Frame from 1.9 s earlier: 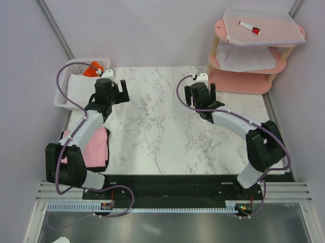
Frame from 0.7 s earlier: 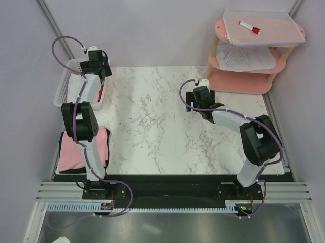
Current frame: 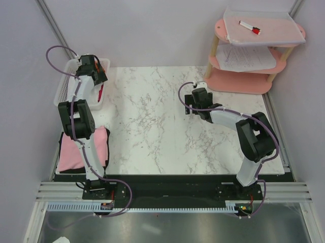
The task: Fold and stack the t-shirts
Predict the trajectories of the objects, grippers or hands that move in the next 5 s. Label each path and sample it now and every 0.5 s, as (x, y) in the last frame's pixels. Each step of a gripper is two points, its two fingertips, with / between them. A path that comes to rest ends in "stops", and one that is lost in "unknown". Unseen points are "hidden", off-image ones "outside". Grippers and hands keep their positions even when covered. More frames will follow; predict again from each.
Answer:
white t-shirt: (84, 89) (84, 89) (89, 85) (147, 70) (160, 87) (160, 108) (159, 109) (159, 109) (159, 109) (164, 100) (164, 109)
robot's left gripper: (90, 86)/(103, 80) (99, 86)/(99, 86) (93, 76)/(93, 76) (129, 54)/(129, 54) (157, 82)/(157, 82) (161, 108)/(173, 107) (160, 108)/(173, 109) (166, 106)/(181, 114) (166, 107)/(166, 107) (162, 86)/(162, 86) (167, 103)/(167, 103)
robot's right gripper: (189, 108)/(204, 107) (189, 109)/(204, 108) (187, 110)/(203, 109) (189, 110)/(204, 109) (197, 103)/(212, 104) (196, 105)/(211, 105) (196, 106)/(211, 106) (196, 106)/(211, 106) (197, 106)/(212, 107) stops

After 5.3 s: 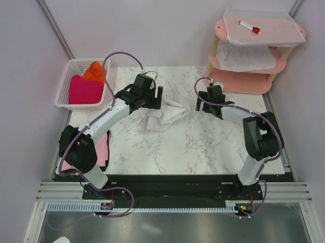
white t-shirt: (164, 114) (161, 114) (161, 114) (161, 114) (161, 109) (175, 106) (202, 111) (167, 116) (155, 117) stops
robot's left gripper: (147, 103)/(160, 105) (135, 120)/(149, 120) (137, 116)/(150, 115) (144, 110)/(152, 110) (147, 96)/(147, 96) (181, 77)/(181, 77) (191, 55)/(191, 55) (122, 91)/(122, 91) (120, 97)/(135, 92) (140, 119)/(154, 117) (143, 119)/(152, 119)
robot's right gripper: (198, 107)/(213, 109) (196, 107)/(211, 109) (195, 109)/(210, 111) (195, 109)/(210, 111) (195, 109)/(209, 111) (205, 100)/(220, 104) (223, 97)/(239, 104) (212, 103)/(228, 107) (182, 124)/(195, 120) (180, 135)/(192, 130) (186, 125)/(186, 125)

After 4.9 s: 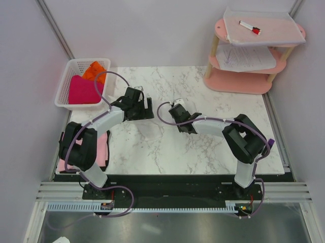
white t-shirt: (155, 117) (155, 117) (160, 115) (163, 120) stops
robot's left gripper: (139, 118)/(153, 117) (153, 131)/(153, 131) (151, 138)/(151, 138) (142, 151)/(143, 151) (131, 132)/(147, 130) (134, 127)/(151, 126) stops
robot's right gripper: (184, 126)/(184, 126) (187, 116)/(187, 116) (195, 94)/(195, 94) (195, 92)/(197, 92) (194, 90)/(210, 89) (210, 89)/(219, 97) (200, 87)/(204, 91) (192, 87)/(197, 91) (195, 90)/(200, 93) (194, 94)/(194, 94) (199, 91)/(199, 91)

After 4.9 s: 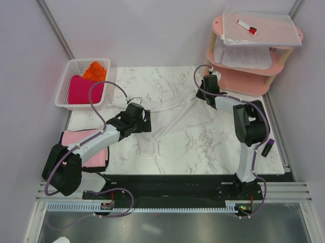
white t-shirt: (164, 120) (164, 120) (164, 120) (164, 120) (164, 120) (164, 120) (165, 119) (165, 119) (165, 119) (165, 118) (166, 112)
robot's left gripper: (133, 127)/(149, 126) (132, 127)/(148, 126) (128, 124)/(144, 122) (128, 124)/(144, 122) (128, 124)/(144, 122) (121, 119)/(135, 115) (126, 120)/(137, 116) (125, 124)/(137, 119) (130, 123)/(131, 123) (124, 104)/(124, 104) (118, 89)/(118, 89)
robot's right gripper: (198, 93)/(198, 93) (203, 94)/(203, 94) (204, 93)/(210, 95) (203, 96)/(209, 100) (203, 97)/(206, 100) (207, 97)/(207, 97) (207, 91)/(207, 91) (206, 91)/(206, 91) (206, 91)/(206, 91) (207, 91)/(207, 91) (214, 76)/(214, 76)

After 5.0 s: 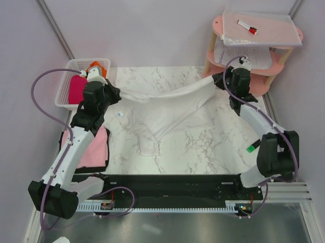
white t-shirt: (166, 112) (167, 117) (165, 127) (172, 138) (172, 134) (172, 135) (173, 138) stops
robot's left gripper: (118, 89)/(118, 89) (98, 88)/(98, 88) (75, 75)/(75, 75) (135, 74)/(135, 74) (140, 78)/(140, 78) (132, 87)/(132, 87) (128, 109)/(128, 109) (128, 118)/(128, 118) (127, 134)/(129, 133) (122, 128)/(135, 124) (134, 116)/(134, 116)
robot's right gripper: (214, 76)/(214, 76) (246, 77)/(246, 77) (266, 85)/(266, 85) (226, 92)/(226, 92) (213, 96)/(213, 96) (217, 92)/(217, 92) (219, 102)/(219, 102) (220, 106)/(220, 106) (221, 120)/(221, 120) (213, 115)/(228, 121) (205, 113)/(205, 113)

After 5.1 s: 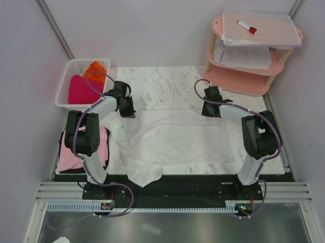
white t-shirt: (173, 140) (172, 133) (170, 119) (170, 119) (170, 119) (170, 119) (170, 119) (170, 119) (170, 117) (169, 112) (169, 107)
robot's left gripper: (135, 117)/(135, 117) (136, 112)/(136, 112) (138, 96)/(138, 96) (124, 105)/(139, 101) (126, 141)/(140, 136) (126, 151)/(139, 146) (130, 157)/(139, 154) (134, 159)/(134, 159) (135, 140)/(135, 140) (134, 117)/(134, 117) (129, 99)/(129, 99)
robot's right gripper: (205, 114)/(205, 114) (202, 105)/(202, 105) (200, 95)/(200, 95) (205, 94)/(222, 97) (217, 130)/(231, 137) (217, 133)/(228, 140) (219, 131)/(219, 131) (218, 131)/(218, 131) (218, 126)/(218, 126) (217, 111)/(217, 111) (216, 105)/(216, 105)

